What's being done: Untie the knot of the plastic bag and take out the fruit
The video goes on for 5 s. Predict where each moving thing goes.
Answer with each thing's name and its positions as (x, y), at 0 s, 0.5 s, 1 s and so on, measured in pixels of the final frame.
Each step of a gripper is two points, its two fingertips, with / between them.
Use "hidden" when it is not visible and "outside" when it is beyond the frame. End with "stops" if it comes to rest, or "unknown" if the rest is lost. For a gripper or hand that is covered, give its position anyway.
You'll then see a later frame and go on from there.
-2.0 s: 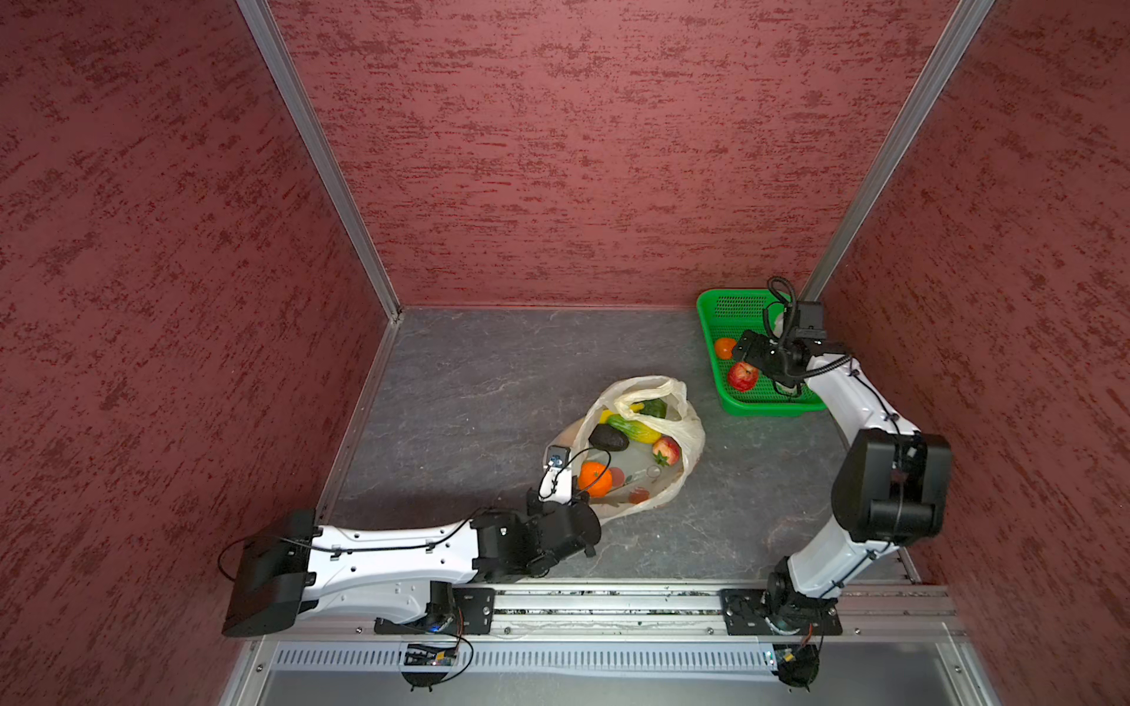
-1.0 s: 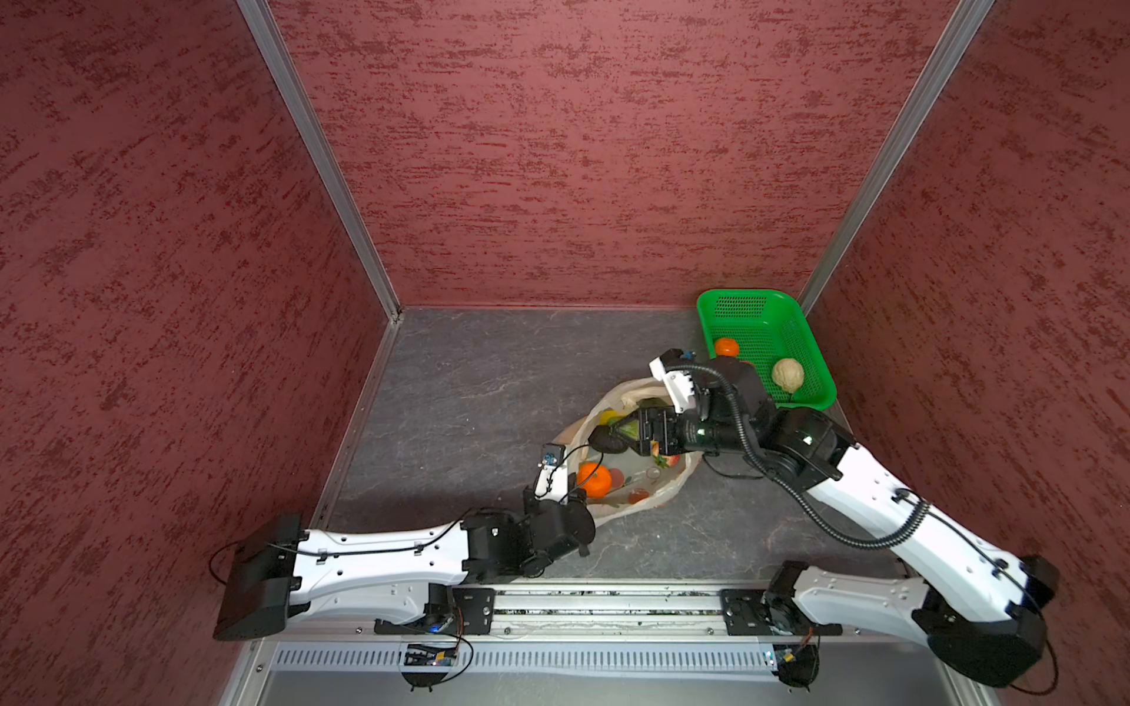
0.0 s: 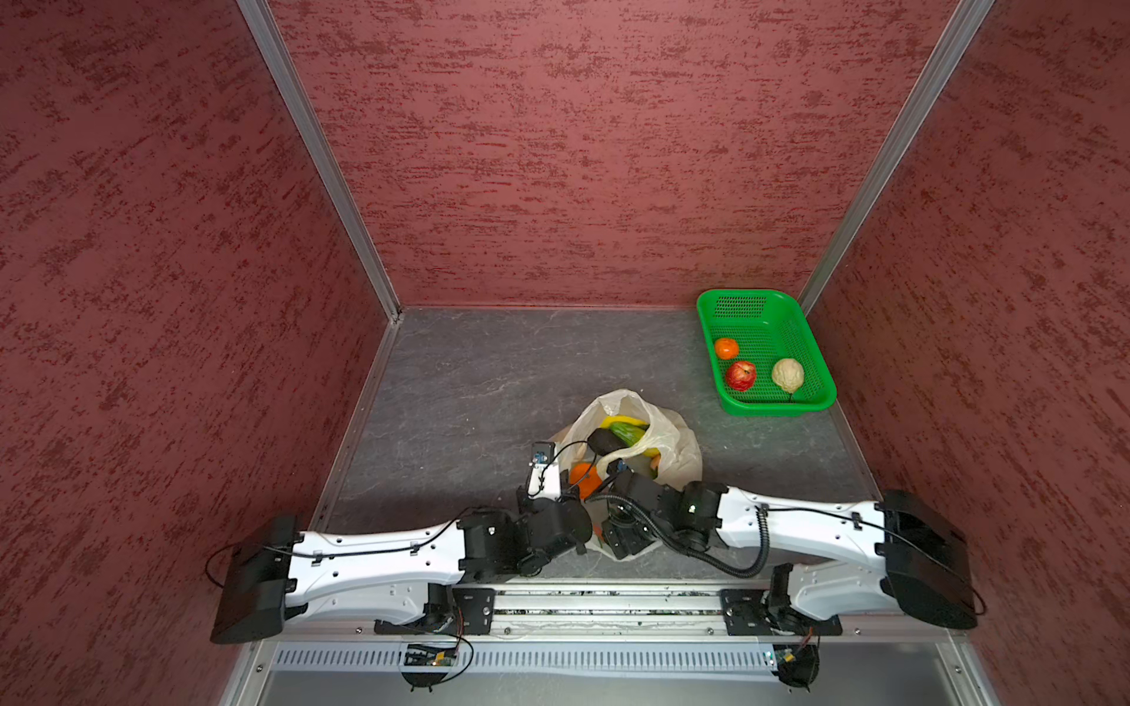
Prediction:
large orange: (586, 478) (583, 480) (581, 480) hidden hidden (595, 454) (604, 429) (694, 358) (749, 369) (764, 384) (768, 394)
robot's left gripper: (566, 473)/(567, 473) (557, 488)/(557, 488) (552, 489)/(553, 489) (548, 487)/(549, 487) (553, 488)/(554, 488) (553, 488)/(554, 488) (553, 487)/(554, 487) (557, 484)/(557, 484) stops
robot's right gripper: (604, 537)/(638, 517) (596, 481)/(638, 476) (578, 477)/(616, 474) (568, 483)/(600, 478) (575, 482)/(602, 478) (582, 464)/(610, 463) (596, 424)/(624, 425) (687, 350)/(714, 360) (746, 352)/(770, 366) (754, 361)/(788, 381) (743, 346)/(782, 365)

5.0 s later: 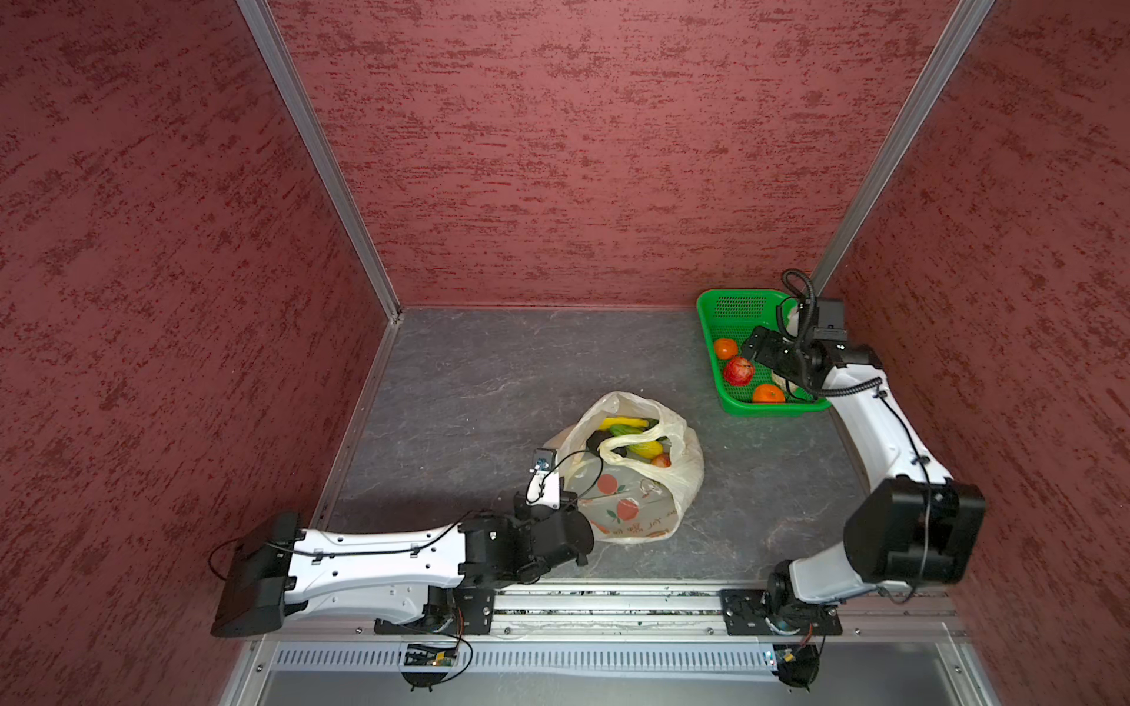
robot's left gripper: (562, 480)/(563, 480) (568, 477)/(569, 477) (566, 477)/(567, 477) (564, 474)/(564, 474) (560, 479)/(561, 479) (560, 489)/(561, 489) (576, 488)/(577, 488) (577, 503)/(578, 503) (574, 497)/(575, 497) stops
robot's right gripper: (743, 346)/(782, 365) (672, 402)/(708, 411) (598, 476)/(636, 470) (591, 516)/(626, 502) (597, 487)/(633, 476) (655, 446)/(695, 451) (637, 469)/(676, 472) (636, 505)/(678, 508) (603, 463)/(644, 470) (597, 447)/(636, 461) (594, 440)/(630, 455)

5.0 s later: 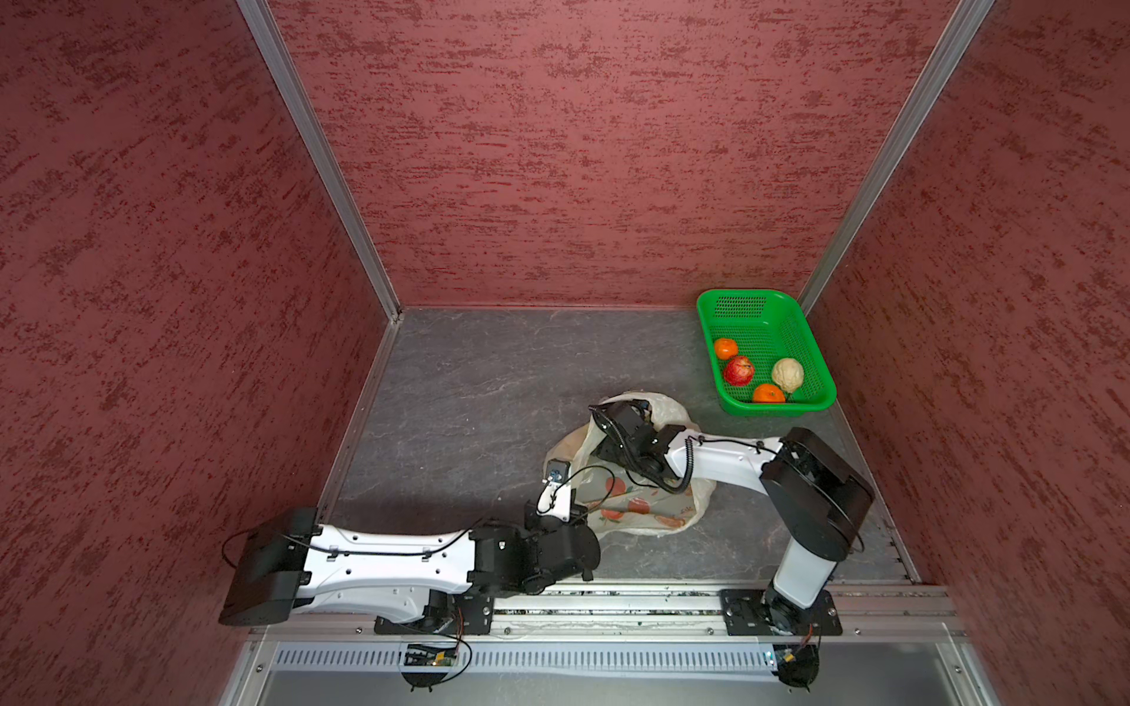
dark avocado: (606, 448) (606, 448) (607, 450) (610, 430) (700, 366) (745, 355) (760, 357) (754, 367) (754, 367) hidden (754, 367)
robot's right gripper: (594, 440)/(630, 455) (597, 439)/(627, 451) (597, 450)/(630, 458) (600, 432)/(635, 440) (687, 359)/(720, 376) (746, 348)/(773, 370) (755, 344)/(780, 369) (753, 341)/(782, 368) (729, 333)/(762, 354) (650, 379)/(687, 386) (593, 457)/(631, 451)

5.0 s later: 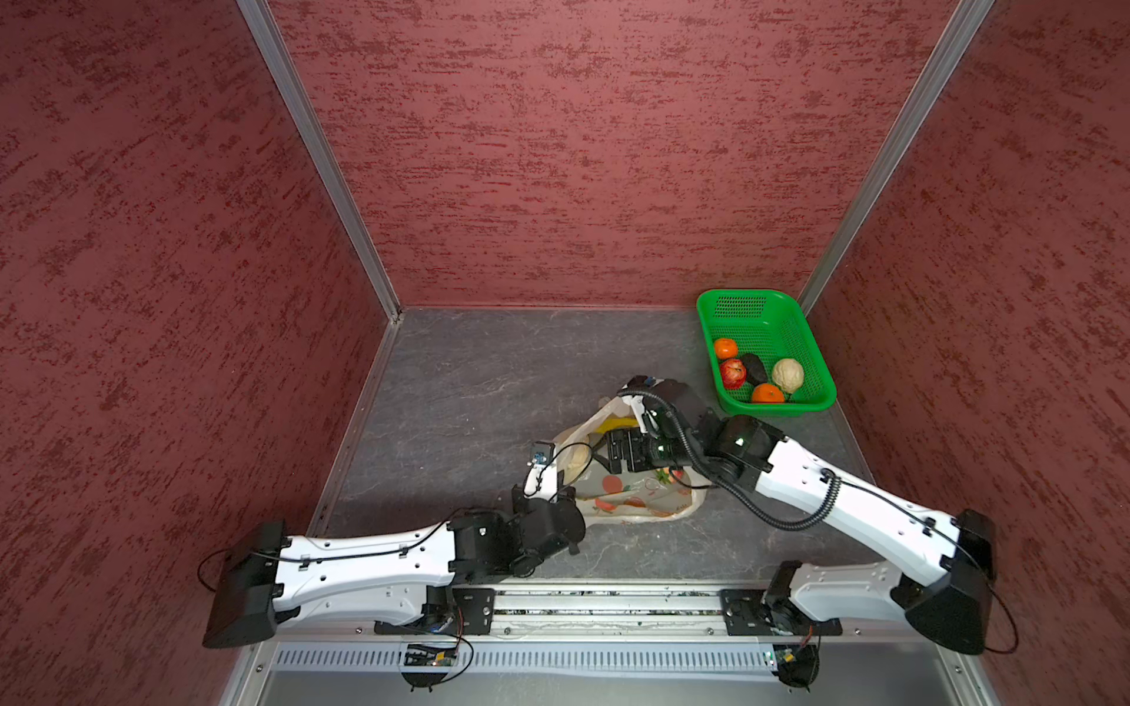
beige pear: (576, 457) (572, 457) (570, 457) hidden hidden hidden (581, 455) (586, 461) (597, 434) (682, 364) (744, 347)
robot's right gripper: (593, 452)/(632, 447) (584, 490)/(619, 481) (565, 472)/(596, 473) (561, 449)/(594, 459) (558, 436)/(587, 448) (560, 434)/(581, 443) (569, 441)/(590, 449) (581, 458)/(604, 462) (589, 434)/(613, 439) (676, 358)/(698, 371) (747, 343)/(766, 360)

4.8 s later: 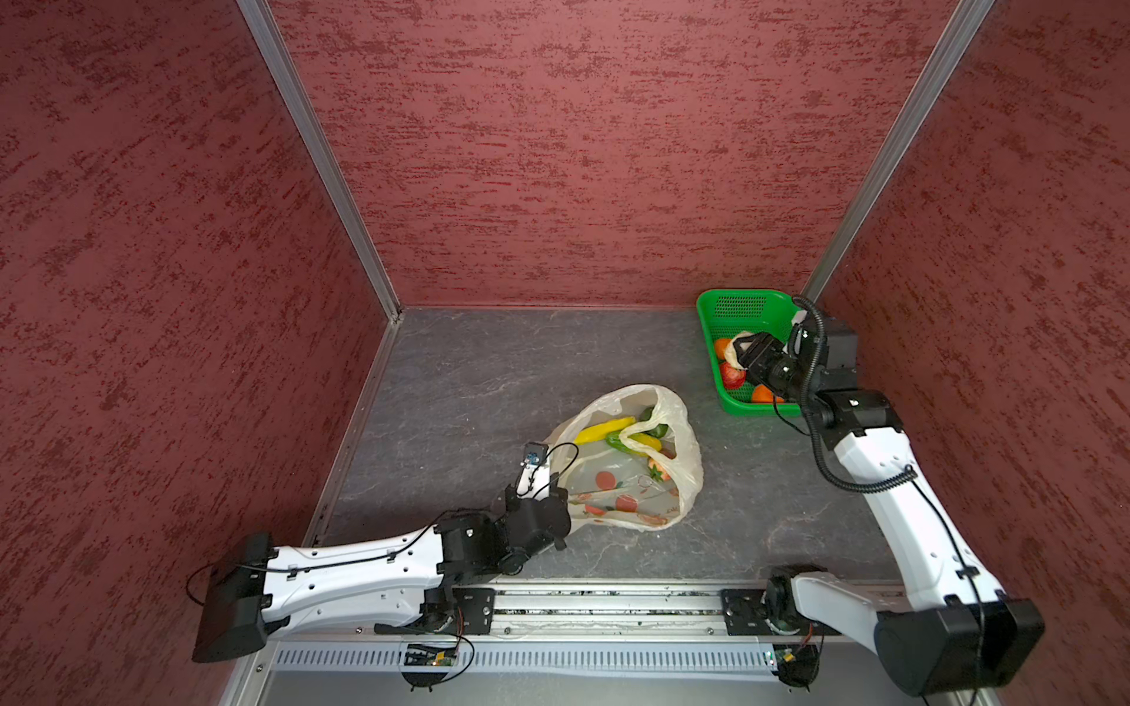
beige pear: (740, 349) (750, 344) (753, 337) stops
robot's right gripper: (735, 343)/(755, 359) (756, 343)/(772, 361) (757, 328)/(775, 349) (756, 328)/(779, 352) (749, 331)/(775, 354) (694, 349)/(726, 364) (622, 414)/(658, 416) (594, 473)/(631, 464) (586, 494)/(620, 481) (594, 452)/(631, 449) (606, 431)/(647, 433)

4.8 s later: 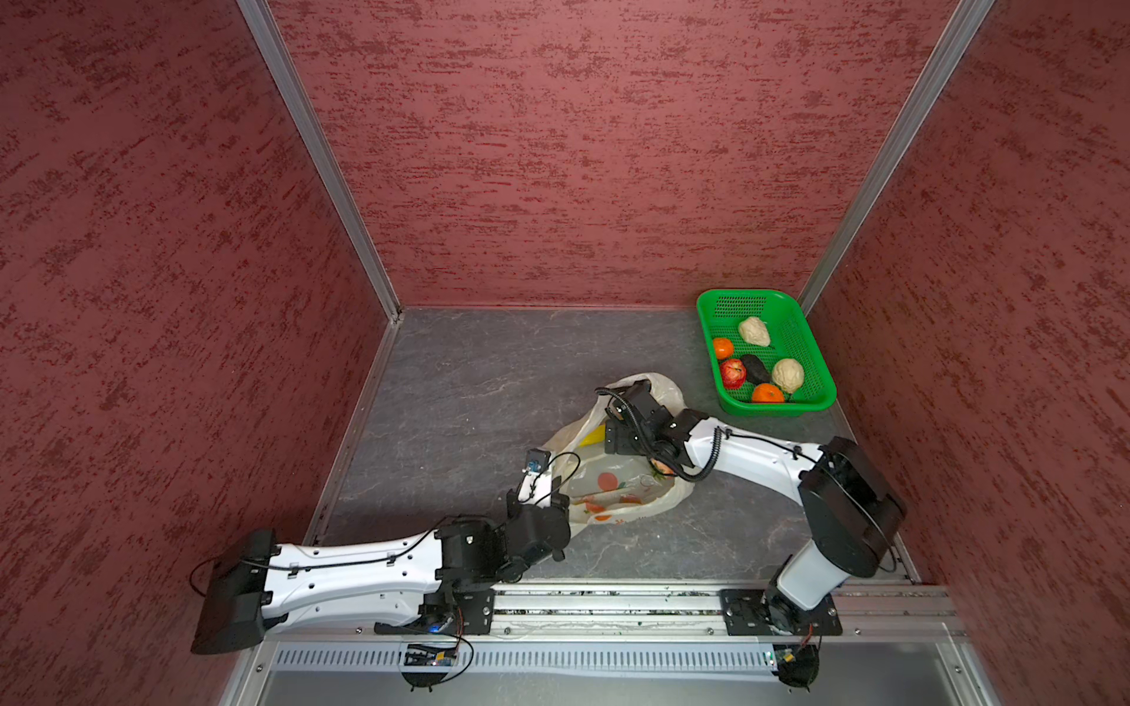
green and yellow corn-like produce: hidden hidden hidden hidden hidden (618, 443) (616, 442) (616, 438) (611, 436) (614, 438) (631, 407)
robot's right gripper: (607, 437)/(646, 439) (605, 427)/(646, 428) (614, 440)/(655, 440) (618, 443)/(659, 436) (620, 437)/(659, 426) (611, 458)/(647, 446) (615, 457)/(641, 447) (612, 459)/(629, 452) (606, 456)/(623, 448) (609, 459)/(627, 451) (622, 436)/(640, 429)

